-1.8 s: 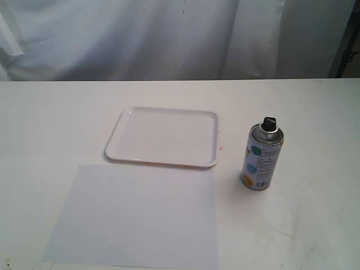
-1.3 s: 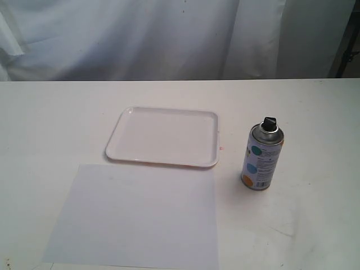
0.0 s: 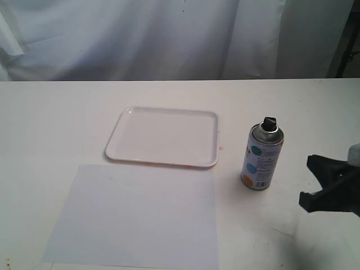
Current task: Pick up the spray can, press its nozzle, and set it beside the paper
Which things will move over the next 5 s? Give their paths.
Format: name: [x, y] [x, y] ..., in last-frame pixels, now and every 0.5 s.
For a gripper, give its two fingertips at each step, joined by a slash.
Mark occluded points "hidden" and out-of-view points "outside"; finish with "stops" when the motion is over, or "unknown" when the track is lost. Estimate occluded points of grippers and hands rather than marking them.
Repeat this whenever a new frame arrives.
spray can with colored dots: [262, 155] [262, 155] [262, 155] [262, 155] [262, 155] [262, 155] [262, 155] [262, 155] [261, 140] [254, 115] [216, 101]
robot's right gripper: [315, 159]/[315, 159] [309, 166]/[309, 166] [291, 169]/[317, 161] [285, 164]/[330, 158] [270, 165]/[309, 152] [266, 164]/[304, 152] [251, 166]/[282, 152] [244, 154]/[270, 141] [243, 152]/[263, 142] [231, 110]/[254, 99] [188, 109]/[208, 92]

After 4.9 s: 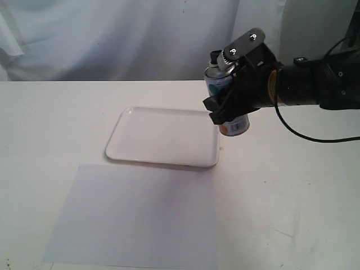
spray can with colored dots: [226, 96] [178, 121] [168, 133] [167, 142] [166, 151] [182, 165] [179, 186] [179, 199] [172, 201] [169, 200] [168, 201]
robot's left gripper: outside outside outside outside outside outside outside outside outside outside [14, 131]/[14, 131]
robot's right gripper: [204, 103]/[225, 86] [150, 131]/[168, 106] [148, 150]/[164, 119] [143, 148]/[166, 123] [157, 165]/[167, 132] [178, 183]/[185, 150] [173, 209]/[178, 176] [171, 222]/[178, 189] [162, 222]/[171, 189] [159, 220]/[169, 188] [158, 221]/[168, 189]

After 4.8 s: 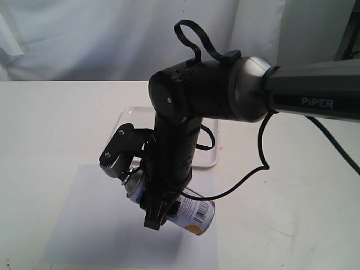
spray can with colored dots: [168, 201] [168, 201] [168, 201] [168, 201] [168, 200] [171, 190] [179, 187] [186, 186] [185, 187] [186, 188] [189, 189]
robot's left gripper: outside [50, 156]/[50, 156] [85, 153]/[85, 153] [85, 143]/[85, 143] [91, 146]/[91, 146] [104, 166]/[104, 166] [104, 165]/[104, 165] [110, 164]/[110, 164] [128, 171]/[128, 171] [138, 175]/[138, 175] [142, 178]/[142, 178]
robot's right gripper: [158, 221]/[168, 189] [158, 221]/[168, 189] [157, 221]/[167, 189] [157, 221]/[167, 189] [157, 221]/[167, 189] [162, 210]/[169, 178] [175, 211]/[181, 179] [182, 205]/[188, 174] [181, 206]/[186, 175] [181, 207]/[187, 176] [184, 209]/[189, 178]

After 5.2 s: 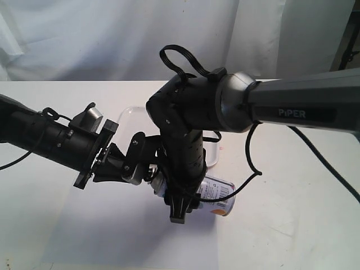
spray can with colored dots: [190, 190] [189, 190] [200, 175] [192, 176] [177, 162] [167, 145] [163, 122] [160, 99] [175, 88] [187, 94] [184, 107]
robot's left gripper: [142, 178]/[142, 178] [140, 177]/[140, 177] [100, 162]/[100, 162] [44, 129]/[44, 129] outside outside outside outside outside stops
robot's right gripper: [184, 209]/[189, 178] [184, 209]/[189, 178] [193, 193]/[202, 164] [181, 192]/[195, 166] [162, 172]/[181, 149] [144, 164]/[166, 143] [135, 145]/[159, 128] [141, 119]/[165, 105] [159, 85]/[181, 71] [166, 94]/[182, 81] [167, 114]/[181, 102]

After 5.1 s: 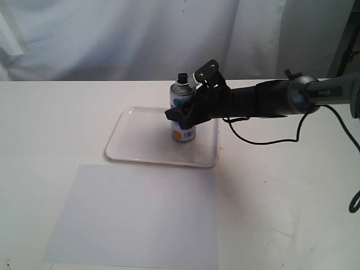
robot's right gripper: [167, 115]/[181, 103] [164, 115]/[184, 100] [164, 77]/[187, 63] [180, 14]/[192, 13] [227, 21]/[227, 21] [262, 3]/[262, 3] outside outside outside outside outside

